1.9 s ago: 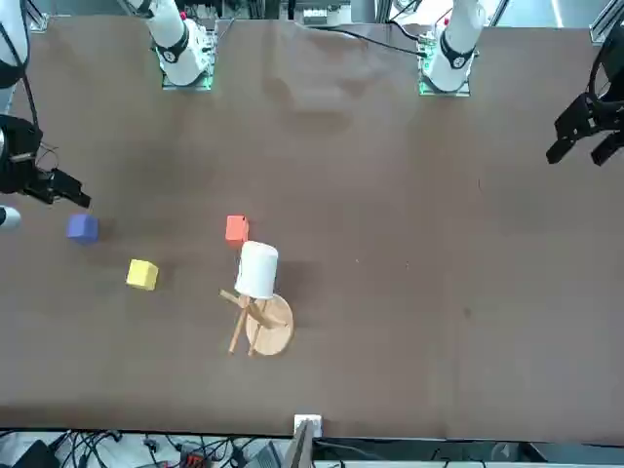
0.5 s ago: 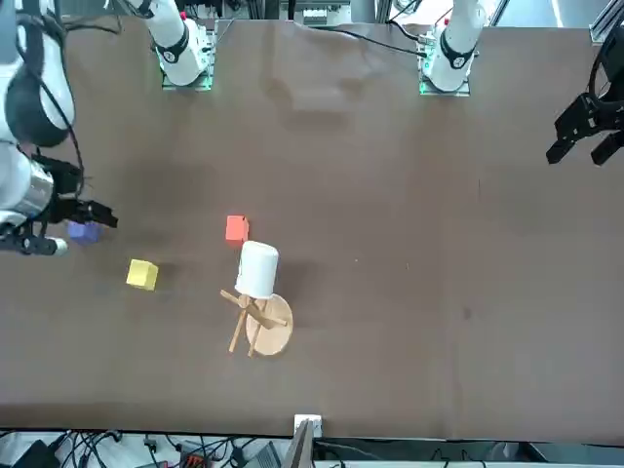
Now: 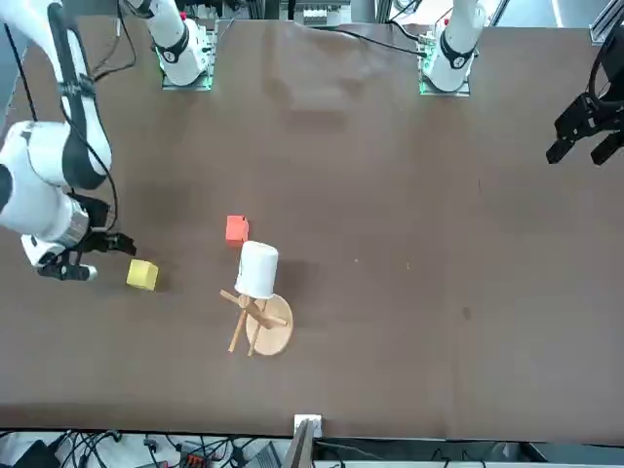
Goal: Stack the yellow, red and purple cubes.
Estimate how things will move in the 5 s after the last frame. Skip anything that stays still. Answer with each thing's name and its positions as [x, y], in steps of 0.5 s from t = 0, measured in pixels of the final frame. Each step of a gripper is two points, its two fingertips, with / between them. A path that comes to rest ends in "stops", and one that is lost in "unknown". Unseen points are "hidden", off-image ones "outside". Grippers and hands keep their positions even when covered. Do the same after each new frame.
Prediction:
yellow cube: [142, 275] [142, 275] [142, 275] [142, 276] [142, 276] [144, 272] [149, 256] [165, 225] [171, 213] stops
left gripper: [100, 251]/[134, 252] [115, 264]/[144, 264] [126, 272]/[149, 272] [131, 275]/[152, 275] [134, 278]/[154, 278] [136, 275]/[156, 274] [140, 258]/[162, 256] [155, 225]/[176, 224] [161, 212]/[181, 212] [158, 212]/[180, 213] [161, 214]/[185, 215]

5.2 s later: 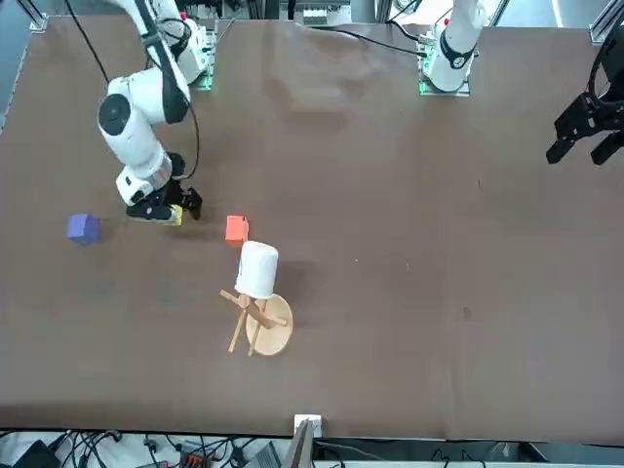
red cube: [237, 230] [237, 230] [237, 232] [237, 233] [238, 233] [222, 233] [189, 226] [159, 211] [160, 206] stops
left gripper: [172, 215]/[197, 216] [214, 223]/[238, 223] [223, 229]/[247, 228] [226, 231]/[249, 230] [228, 233]/[252, 231] [212, 233]/[235, 231] [178, 226]/[202, 224] [149, 210]/[172, 208] [149, 206]/[172, 204] stops

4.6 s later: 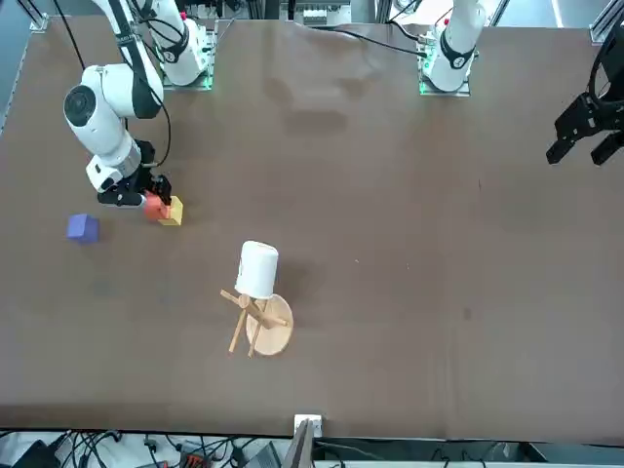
left gripper: [146, 204]/[170, 203] [148, 203]/[171, 202] [148, 203]/[172, 201] [147, 202]/[173, 200] [146, 202]/[174, 200] [125, 199]/[154, 197] [105, 196]/[134, 193] [84, 193]/[114, 190] [73, 204]/[102, 201] [61, 215]/[91, 213] [53, 225]/[82, 222]

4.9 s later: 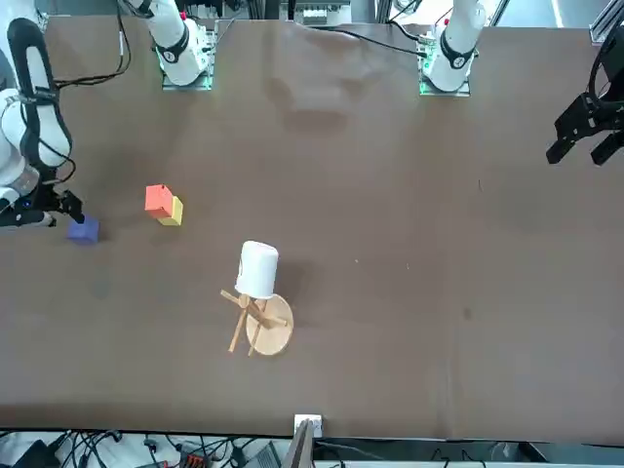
purple cube: [83, 228] [83, 228] [83, 228] [83, 228] [83, 229] [86, 233] [92, 230] [110, 213] [131, 197] [140, 191] [143, 190]
left gripper: [53, 223]/[82, 221] [55, 230]/[84, 225] [59, 233]/[87, 227] [65, 232]/[92, 227] [70, 232]/[96, 227] [74, 235]/[98, 230] [79, 232]/[103, 226] [96, 214]/[121, 209] [118, 197]/[143, 195] [128, 192]/[153, 190] [130, 191]/[156, 188]

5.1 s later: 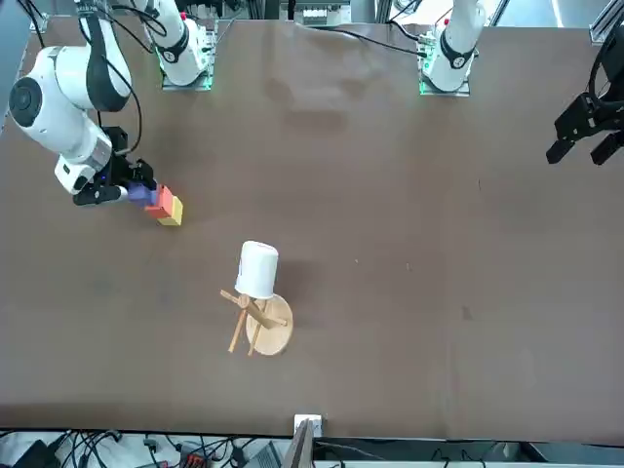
left gripper: [131, 191]/[156, 188] [136, 193]/[161, 190] [138, 193]/[163, 190] [137, 193]/[163, 190] [136, 192]/[163, 190] [122, 188]/[152, 185] [97, 178]/[130, 177] [71, 169]/[107, 170] [44, 169]/[83, 171] [40, 175]/[80, 177] [37, 175]/[77, 176]

